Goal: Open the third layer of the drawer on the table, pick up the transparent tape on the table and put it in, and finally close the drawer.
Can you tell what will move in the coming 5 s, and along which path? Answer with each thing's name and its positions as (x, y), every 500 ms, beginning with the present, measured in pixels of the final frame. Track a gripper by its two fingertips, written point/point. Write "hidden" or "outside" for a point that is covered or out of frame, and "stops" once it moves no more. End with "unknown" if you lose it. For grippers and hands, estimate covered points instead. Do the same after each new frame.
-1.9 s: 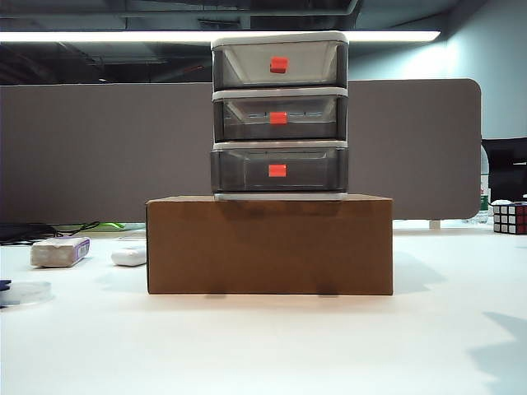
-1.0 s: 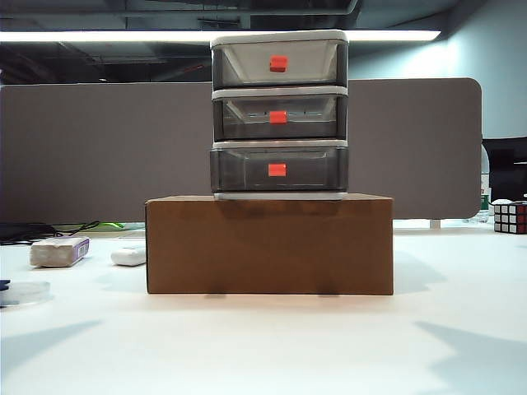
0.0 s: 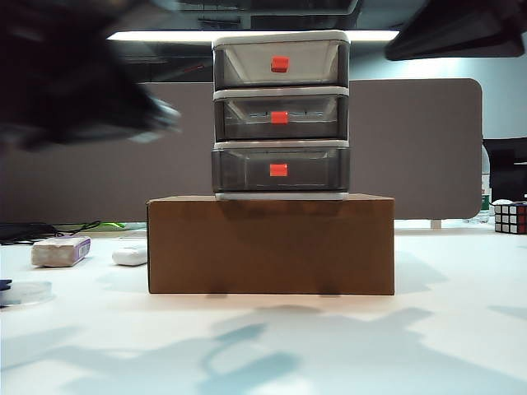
translucent drawer with red handle: (279, 170) (279, 170) (279, 170) (279, 170) (278, 170) (278, 170) (278, 170) (279, 170) (283, 170) (292, 168) (293, 168)
three-tier plastic drawer cabinet: (280, 115) (280, 115) (280, 115) (280, 115) (279, 116) (278, 116) (278, 116) (280, 116) (283, 115) (292, 115) (292, 115)
robot's left gripper: (164, 118)/(167, 117) (294, 190)/(298, 189) (257, 164)/(314, 156) (246, 178)/(296, 174) (257, 169)/(291, 164) (265, 169)/(289, 165) (271, 169)/(283, 167) (276, 173)/(279, 173) (280, 173)/(284, 173) (284, 150)/(288, 149) (261, 173)/(296, 168)
robot's right gripper: (402, 54)/(402, 54) (388, 39)/(388, 39) (387, 41)/(387, 41) (387, 40)/(387, 40) (387, 40)/(387, 40) (387, 40)/(387, 40) (387, 40)/(387, 40) (356, 45)/(356, 45) (313, 97)/(313, 97) (308, 112)/(308, 112) (319, 114)/(319, 114)

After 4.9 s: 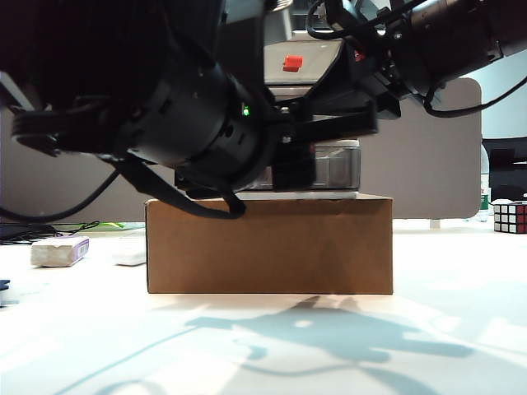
robot's left gripper: (266, 172)/(294, 168) (271, 176)/(300, 169) (294, 174)/(324, 168) (292, 173)/(304, 170) (290, 179)/(292, 178) (284, 176)/(288, 176) (279, 173)/(305, 167) (291, 175)/(317, 169) (275, 178)/(298, 173) (279, 179)/(300, 174) (287, 181)/(291, 180)
robot's right gripper: (315, 113)/(315, 113) (324, 115)/(324, 115) (324, 115)/(324, 115) (323, 115)/(323, 115) (322, 114)/(322, 114) (323, 103)/(323, 103) (332, 133)/(332, 133) (332, 126)/(332, 126) (331, 125)/(331, 125) (330, 124)/(330, 124) (327, 107)/(327, 107)

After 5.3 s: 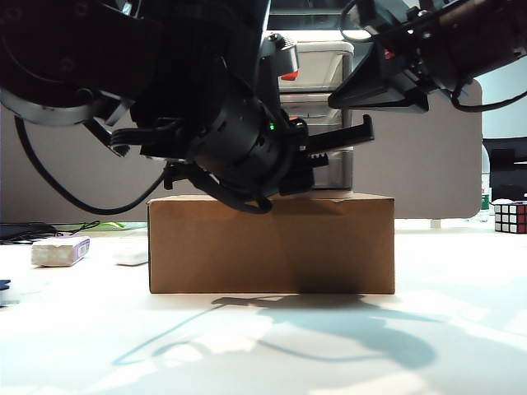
translucent drawer with red handle: (290, 169) (300, 168) (309, 168) (316, 168) stops
robot's left gripper: (293, 181)/(296, 181) (306, 179)/(310, 179) (328, 177)/(332, 177) (305, 192)/(373, 182) (65, 113)/(118, 123) outside outside/(9, 212) outside/(23, 283) (25, 296)/(38, 319) (45, 300)/(57, 326) (31, 303)/(44, 327)
robot's right gripper: (342, 106)/(342, 106) (329, 118)/(329, 118) (325, 125)/(325, 125) (325, 125)/(325, 125) (319, 121)/(319, 121) (316, 114)/(316, 114) (316, 120)/(316, 120) (316, 123)/(316, 123) stops

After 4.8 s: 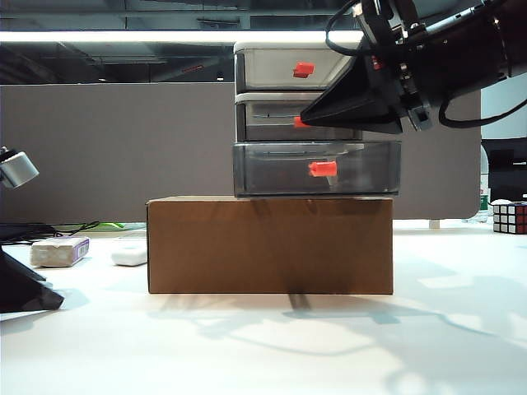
transparent tape roll with dark cutter: hidden hidden (43, 192) (135, 111) (256, 92) (311, 101) (305, 158) (296, 162) (295, 162) (295, 162) (292, 175)
robot's left gripper: (31, 303)/(45, 327) (34, 308)/(41, 320) (33, 243)/(41, 253) (144, 60)/(153, 61) (268, 75)/(285, 78) (319, 98)/(340, 102) (325, 98)/(356, 102) (297, 83)/(309, 78) (303, 114)/(310, 109) (309, 132)/(316, 131) (300, 137)/(307, 138)
robot's right gripper: (316, 124)/(316, 124) (316, 124)/(316, 124) (316, 119)/(316, 119) (320, 92)/(320, 92) (333, 48)/(333, 48) (369, 10)/(369, 10) (371, 10)/(371, 10) (372, 11)/(372, 11) (374, 13)/(374, 13) (374, 13)/(374, 13) (375, 19)/(375, 19)

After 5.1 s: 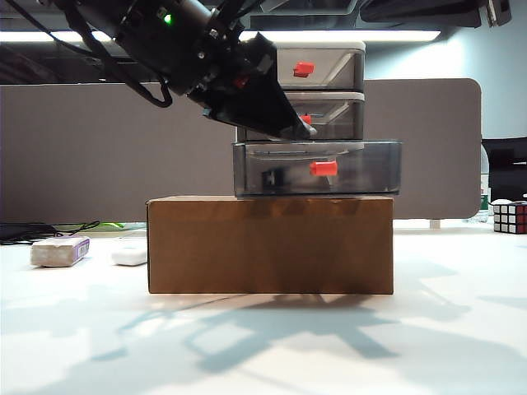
translucent drawer with red handle: (317, 168) (316, 168) (310, 168) (302, 170) (297, 171) stops
robot's left gripper: (299, 135)/(306, 136) (299, 181)/(301, 180) (296, 174)/(297, 174) (285, 169)/(287, 169) (273, 161)/(275, 162) (102, 67)/(104, 66) (17, 95)/(19, 94) (19, 143)/(21, 142) outside outside outside
robot's right gripper: (375, 19)/(375, 19) (380, 5)/(380, 5) (384, 0)/(384, 0) (385, 2)/(385, 2) (391, 13)/(391, 13) outside outside outside outside outside outside

